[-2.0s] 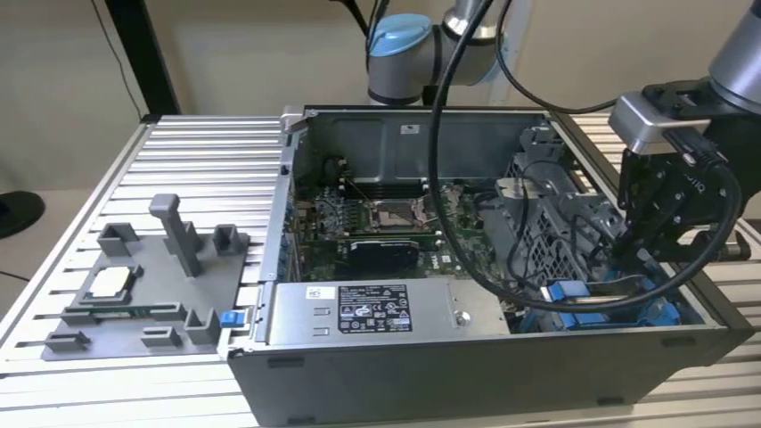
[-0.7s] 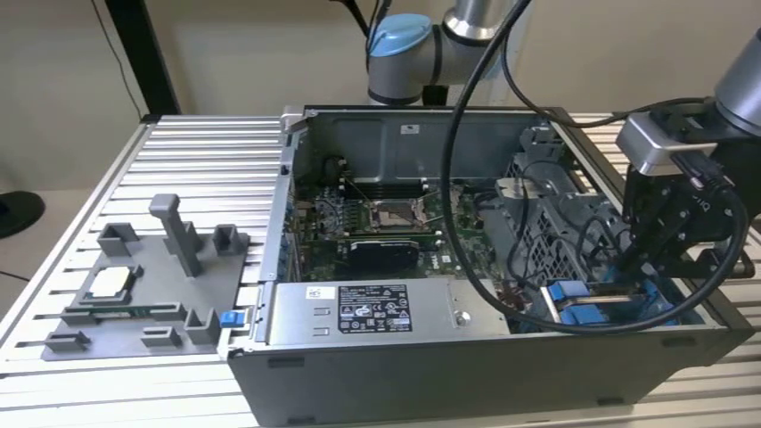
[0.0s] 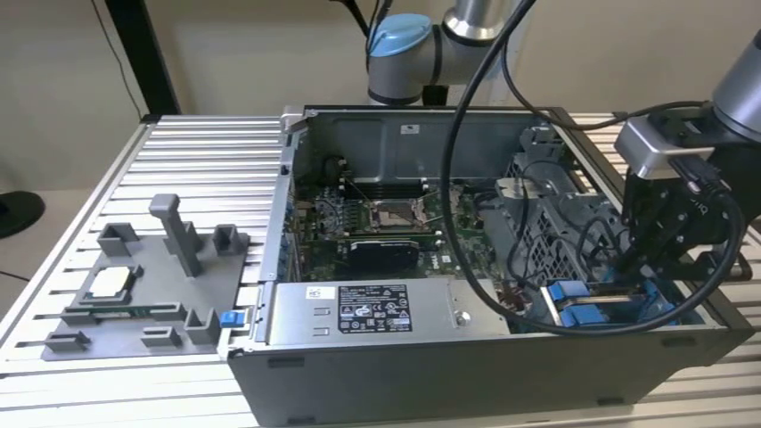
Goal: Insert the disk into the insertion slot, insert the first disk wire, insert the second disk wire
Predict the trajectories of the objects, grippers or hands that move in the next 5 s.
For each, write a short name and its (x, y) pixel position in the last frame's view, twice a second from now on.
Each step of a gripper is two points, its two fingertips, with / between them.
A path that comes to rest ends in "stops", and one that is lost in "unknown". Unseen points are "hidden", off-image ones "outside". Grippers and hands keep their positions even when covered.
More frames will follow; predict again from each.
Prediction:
gripper: (630, 273)/(630, 273) (630, 274)/(630, 274) (630, 274)/(630, 274) (629, 274)/(629, 274) (629, 275)/(629, 275) (627, 279)/(627, 279) (626, 280)/(626, 280) (626, 280)/(626, 280) (626, 280)/(626, 280) (615, 238)/(656, 309) (624, 224)/(668, 296)

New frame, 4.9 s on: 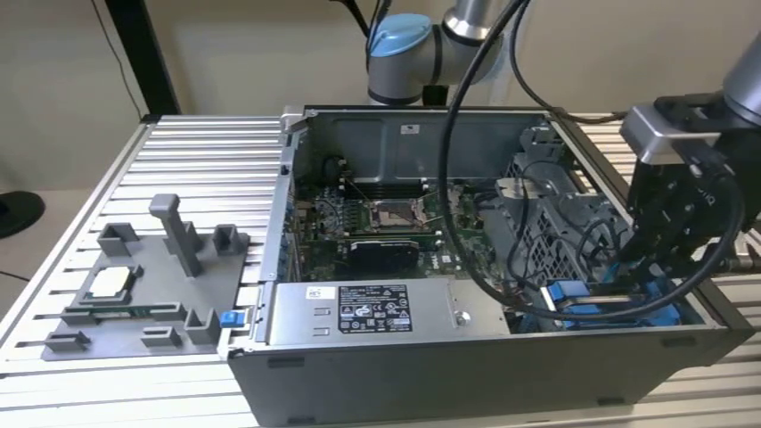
gripper: (622, 227)/(666, 299) (632, 212)/(679, 284) (636, 208)/(685, 280) (640, 207)/(691, 279) (643, 206)/(697, 278) (646, 206)/(702, 277) (647, 202)/(703, 274) (644, 205)/(699, 276) (642, 199)/(693, 271) (639, 194)/(686, 266) (638, 192)/(685, 265)

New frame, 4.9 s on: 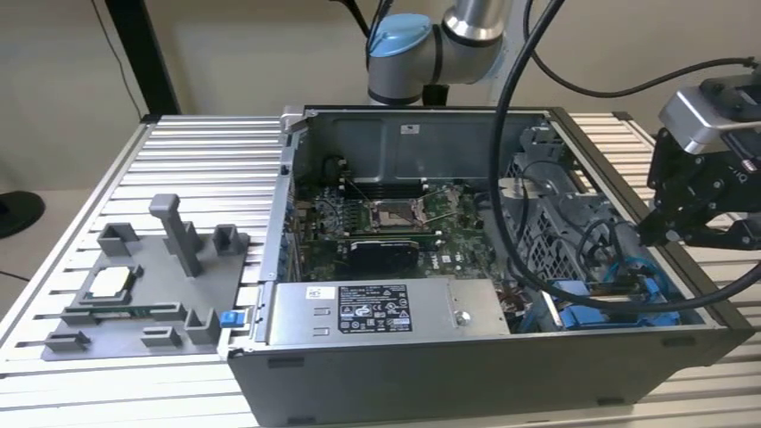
gripper: (638, 192)/(685, 265) (650, 233)/(651, 234) (649, 233)/(649, 233) (649, 229)/(649, 229) (647, 223)/(647, 223) (642, 218)/(642, 218) (630, 217)/(630, 217) (617, 218)/(617, 218) (614, 222)/(614, 222) (616, 226)/(616, 226) (613, 230)/(613, 230)

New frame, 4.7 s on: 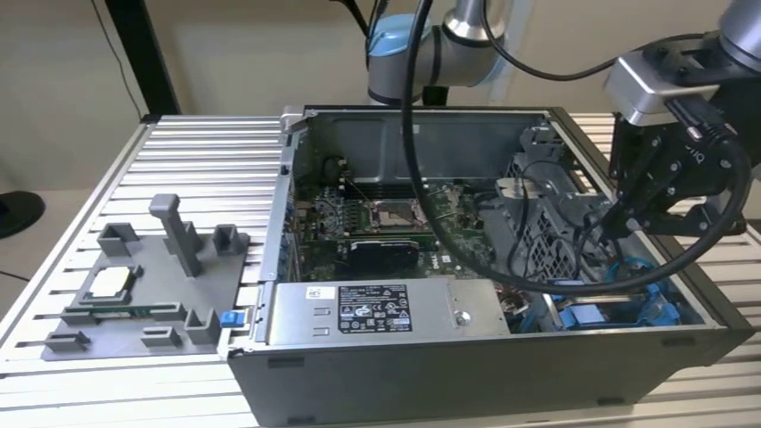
gripper: (615, 228)/(615, 228) (611, 231)/(611, 231) (610, 233)/(610, 233) (609, 237)/(609, 237) (612, 248)/(612, 248) (614, 260)/(614, 260) (614, 266)/(614, 266) (616, 269)/(616, 269) stops

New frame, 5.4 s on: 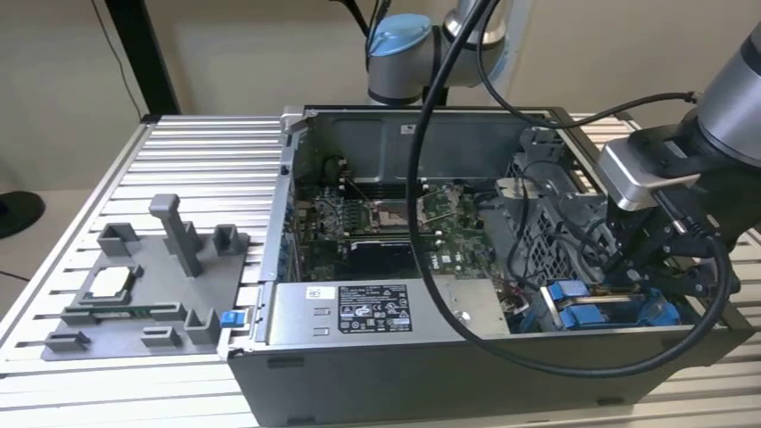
gripper: (618, 274)/(618, 274) (616, 271)/(616, 271) (615, 272)/(615, 272) (616, 273)/(616, 273) (615, 275)/(615, 275) (615, 276)/(615, 276) (612, 280)/(612, 280) (611, 281)/(611, 281) (596, 240)/(640, 316) (605, 226)/(652, 303) (615, 209)/(666, 288)

